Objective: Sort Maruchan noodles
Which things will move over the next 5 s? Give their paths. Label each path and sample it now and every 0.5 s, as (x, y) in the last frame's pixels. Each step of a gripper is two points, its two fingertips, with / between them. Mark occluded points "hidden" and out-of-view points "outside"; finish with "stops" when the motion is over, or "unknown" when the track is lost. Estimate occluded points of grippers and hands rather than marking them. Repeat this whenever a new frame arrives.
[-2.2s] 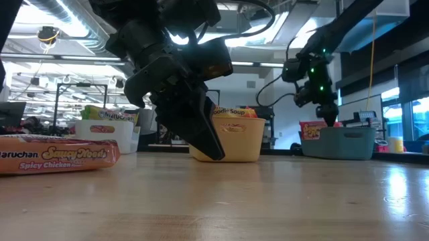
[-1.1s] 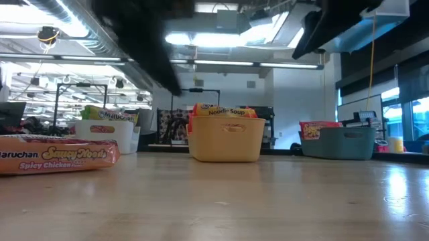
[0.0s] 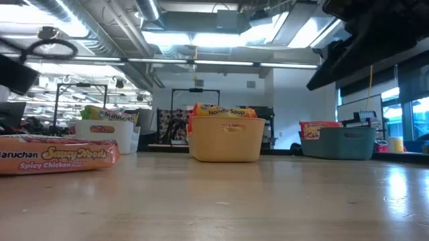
orange and red Saucy Noods packet: (54, 154) (64, 159) (65, 159) (66, 159) (101, 161) (190, 166) (229, 168) (231, 167) (253, 156) (254, 155) (257, 161)
left gripper: outside (94, 151)/(104, 149) (93, 138)/(101, 136) outside outside (197, 145)/(202, 143) (185, 108)/(190, 103) (156, 147)/(163, 141) (169, 153)/(178, 144) (168, 153)/(175, 144) (158, 129)/(166, 122)
right gripper: (310, 90)/(306, 86) (300, 76)/(296, 72) (286, 71)/(282, 67) (277, 76)/(274, 71) (275, 84)/(272, 78) (276, 86)/(273, 80) (292, 106)/(288, 102) (288, 135)/(339, 163) (255, 133)/(322, 171) (249, 130)/(265, 174) (251, 134)/(269, 163)

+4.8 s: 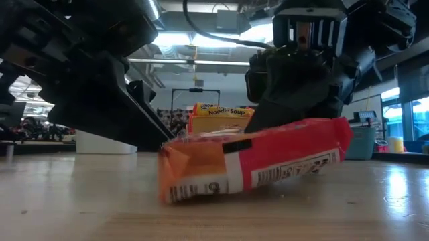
orange and red Saucy Noods packet: (253, 159) (261, 165) (302, 123) (332, 89) (324, 87) (334, 111) (339, 128) (338, 135) stops
left gripper: (168, 152)/(176, 143) (143, 96)/(149, 90) (135, 92)/(141, 86) (131, 90)/(137, 84) (150, 97)/(157, 92) (167, 104)/(173, 99) (177, 108)/(182, 103) (176, 109)/(182, 104) (174, 110)/(180, 105) (179, 102)/(184, 97) (184, 95)/(188, 90)
right gripper: (245, 133)/(265, 167) (260, 137)/(275, 155) (304, 106)/(313, 116) (337, 80)/(341, 82) (328, 83)/(332, 82) (334, 108)/(337, 107) (337, 124)/(340, 123) (334, 127)/(339, 126) (329, 124)/(334, 122) (335, 109)/(340, 108) (340, 95)/(345, 95)

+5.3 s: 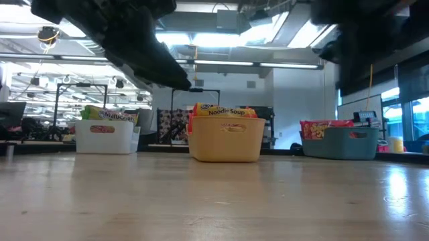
orange and red Saucy Noods packet: hidden hidden hidden (399, 175) (306, 160) (289, 158) (284, 159) (291, 161) (291, 161) (291, 161) (295, 161)
left gripper: (186, 90)/(190, 85) (184, 85)/(188, 79) (181, 80)/(185, 73) (178, 74)/(182, 68) (206, 94)/(210, 88) (242, 133)/(249, 126) (240, 153)/(246, 147) (220, 139)/(226, 133) (217, 140)/(223, 134) (223, 136)/(229, 130) (228, 165)/(233, 160)
right gripper: (343, 86)/(349, 87) (368, 112)/(374, 112) (394, 139)/(399, 138) (419, 166)/(424, 163) (295, 139)/(291, 134) (308, 125)/(303, 121) (323, 146)/(317, 141) (333, 127)/(342, 129) (323, 123)/(365, 141) (318, 132)/(381, 163) (293, 132)/(357, 164)

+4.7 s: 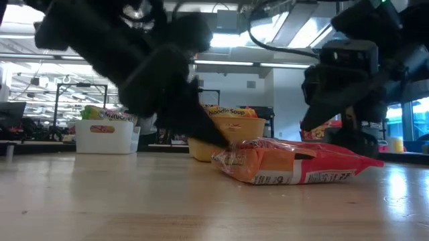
orange and red Saucy Noods packet: (291, 161) (297, 160) (294, 144) (295, 142) (307, 127) (328, 101) (342, 74) (342, 64) (341, 96) (343, 115) (342, 125)
left gripper: (225, 149)/(231, 144) (229, 176)/(235, 171) (235, 176)/(241, 171) (238, 176)/(243, 170) (228, 167)/(234, 161) (210, 153)/(216, 147) (200, 145)/(206, 139) (201, 145)/(207, 139) (199, 153)/(207, 146) (206, 158)/(213, 153) (207, 160)/(214, 155)
right gripper: (302, 129)/(369, 164) (287, 134)/(349, 165) (269, 106)/(339, 155) (270, 117)/(311, 146) (286, 108)/(310, 124) (312, 85)/(327, 95) (330, 63)/(339, 69) (332, 63)/(338, 65) (334, 96)/(338, 95) (339, 118)/(343, 116) (339, 126)/(343, 124)

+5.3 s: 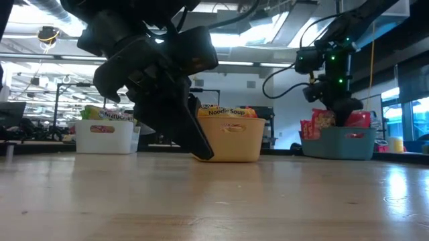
left gripper: (206, 160)/(214, 155) (207, 160)/(214, 155) (209, 158)/(216, 153) (205, 143)/(212, 139) (131, 111)/(138, 106) (35, 86)/(43, 79) outside outside outside outside (134, 118)/(139, 114)
right gripper: (339, 129)/(342, 127) (336, 125)/(339, 124) (326, 110)/(329, 110) (311, 87)/(311, 86) (312, 85)/(308, 80) (316, 94)/(312, 88) (306, 107)/(302, 101) (304, 107)/(299, 101) (298, 104)/(294, 98) (291, 100)/(286, 94) (260, 110)/(255, 103)

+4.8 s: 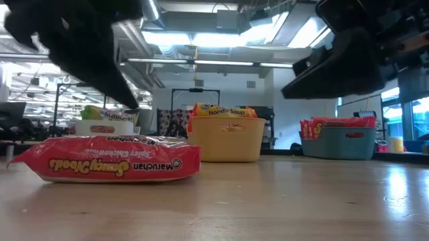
orange and red Saucy Noods packet: (111, 159) (111, 159) (126, 157) (154, 156) (192, 156) (230, 156) (254, 156) (265, 155) (271, 155) (271, 155) (279, 156)
left gripper: (133, 109)/(138, 106) (134, 131)/(140, 127) (133, 140)/(141, 135) (135, 141)/(145, 136) (146, 140)/(154, 136) (158, 139)/(164, 135) (181, 130)/(187, 126) (205, 162)/(211, 157) (211, 136)/(216, 132) (228, 132)/(232, 128) (234, 144)/(238, 139)
right gripper: (286, 98)/(282, 91) (220, 128)/(214, 121) (199, 146)/(193, 139) (207, 152)/(200, 145) (232, 147)/(226, 141) (258, 142)/(252, 136) (281, 140)/(275, 133) (285, 155)/(279, 149) (304, 127)/(298, 119) (305, 138)/(299, 130) (313, 147)/(308, 140)

